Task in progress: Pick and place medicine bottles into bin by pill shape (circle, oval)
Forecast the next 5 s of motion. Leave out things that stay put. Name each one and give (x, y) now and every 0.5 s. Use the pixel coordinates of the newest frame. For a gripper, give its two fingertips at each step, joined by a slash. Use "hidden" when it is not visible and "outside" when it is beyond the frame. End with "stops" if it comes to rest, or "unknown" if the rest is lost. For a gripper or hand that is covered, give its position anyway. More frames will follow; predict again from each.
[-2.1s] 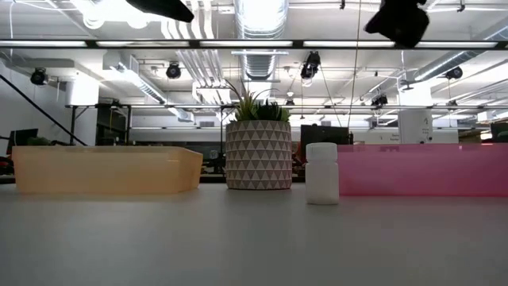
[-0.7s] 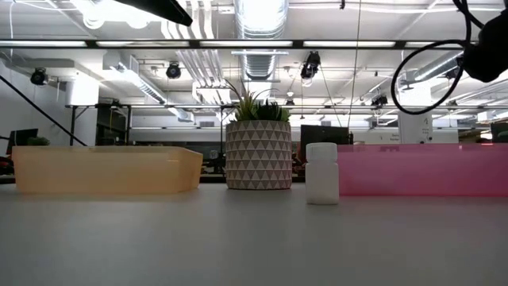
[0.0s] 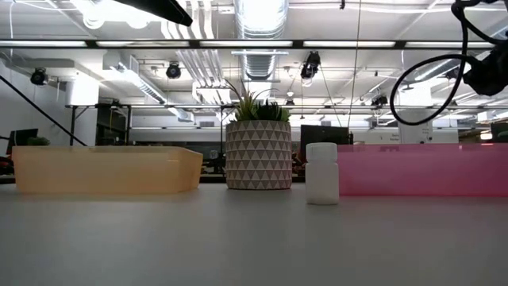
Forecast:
clear bottle: hidden hidden hidden hidden (474, 66) (431, 87) (431, 116) (447, 141) hidden hidden hidden
robot's left gripper: (190, 22)/(183, 19) (190, 23)/(183, 20) (190, 23)/(182, 20) (184, 31)/(179, 33) (185, 30)/(179, 33) (186, 28)/(180, 31) stops
robot's right gripper: outside outside outside outside (474, 56)/(479, 61) (428, 82)/(430, 84) (423, 112)/(425, 112) (446, 148)/(446, 146) (453, 163)/(452, 160) (446, 160)/(445, 157) (413, 129)/(416, 129)

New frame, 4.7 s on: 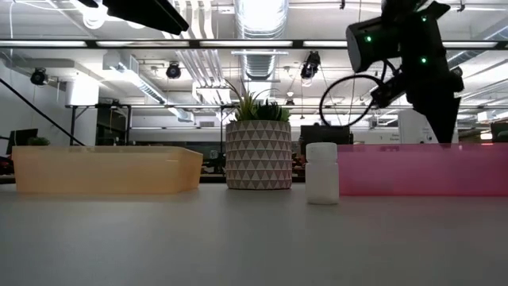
robot's left gripper: (186, 27)/(181, 30) (188, 25)/(184, 27) (188, 25)/(185, 26) (187, 30)/(187, 23) (200, 16)/(204, 5) outside outside (60, 76)/(81, 37) outside/(5, 112) outside outside
robot's right gripper: (437, 152)/(437, 149) (401, 115)/(405, 116) (362, 80)/(363, 85) (324, 22)/(320, 29) outside outside outside outside outside outside outside

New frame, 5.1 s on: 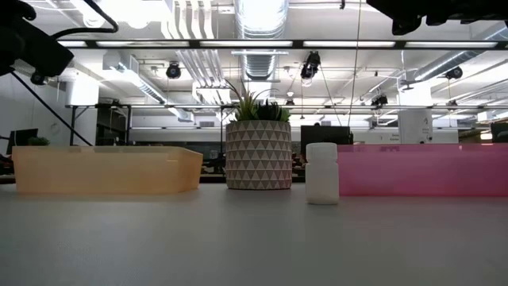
amber pill bottle: hidden hidden hidden (66, 93) (75, 119) (84, 145) (91, 167) (86, 170) stops
robot's left gripper: outside outside outside (65, 89)/(73, 77) (132, 99)/(140, 97) (111, 136)/(116, 140) (95, 148)/(99, 153) (95, 150)/(99, 156) (90, 153)/(94, 160) (106, 133)/(113, 135) (176, 76)/(179, 64)
robot's right gripper: outside outside outside outside outside/(363, 6) outside/(363, 7) outside/(363, 7) outside/(363, 7) outside/(363, 7) outside/(363, 7) (369, 24)/(361, 37)

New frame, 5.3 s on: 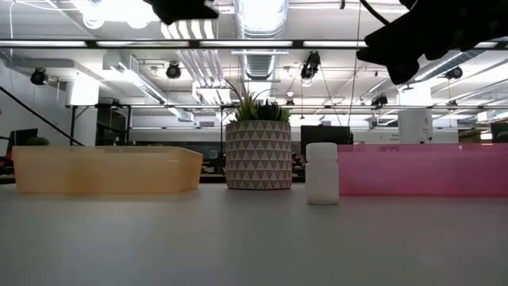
white pill bottle: (322, 173) (322, 173) (322, 173) (322, 173) (323, 173) hidden hidden hidden hidden hidden (243, 5)
robot's left gripper: (216, 17)/(213, 2) (232, 6)/outside (232, 8)/outside (232, 4)/outside (232, 4)/outside (232, 3)/outside (231, 11)/outside (230, 14)/outside (229, 13)/outside (229, 12)/outside (216, 26)/(210, 3)
robot's right gripper: (362, 39)/(355, 52) (346, 49)/(340, 60) (355, 108)/(344, 114) (330, 139)/(316, 138) (316, 161)/(304, 157) (313, 155)/(306, 153) (295, 12)/(289, 28) outside outside outside outside/(250, 3)

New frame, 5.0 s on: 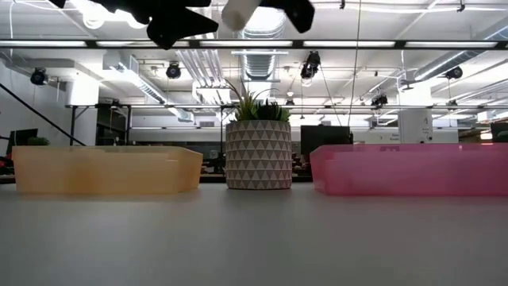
white pill bottle: (243, 5) (211, 22) (210, 24) (210, 21) (212, 11) (214, 0) hidden hidden hidden hidden (230, 6)
robot's left gripper: (216, 26)/(210, 3) (215, 42)/(210, 18) (213, 49)/(209, 30) (212, 46)/(211, 35) (215, 32)/(212, 20) outside outside outside outside outside (219, 2)/outside
robot's right gripper: outside/(250, 3) (216, 4)/(218, 18) (215, 4)/(217, 18) (214, 3)/(217, 19) outside outside outside outside outside outside (229, 4)/(229, 17)

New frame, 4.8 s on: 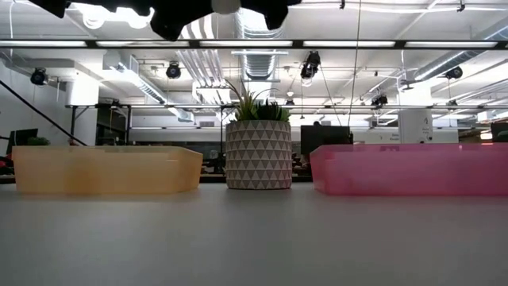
white pill bottle: (225, 0) (237, 15) (247, 27) (246, 25) (234, 61) (200, 101) (176, 125) (165, 146) hidden hidden hidden
robot's left gripper: (219, 3)/outside (228, 1)/outside (246, 19)/outside (245, 12)/(242, 1) (242, 27)/(241, 20) (203, 95)/(207, 94) (159, 120)/(164, 119) (152, 137)/(159, 136) (159, 150)/(166, 150) (157, 157)/(165, 158) (156, 155)/(167, 155)
robot's right gripper: outside (239, 34)/(238, 45) (236, 29)/(236, 41) (235, 27)/(235, 39) (244, 31)/(245, 48) (283, 36)/(286, 48) (298, 29)/(299, 42) (301, 26)/(301, 39) (301, 31)/(302, 43) stops

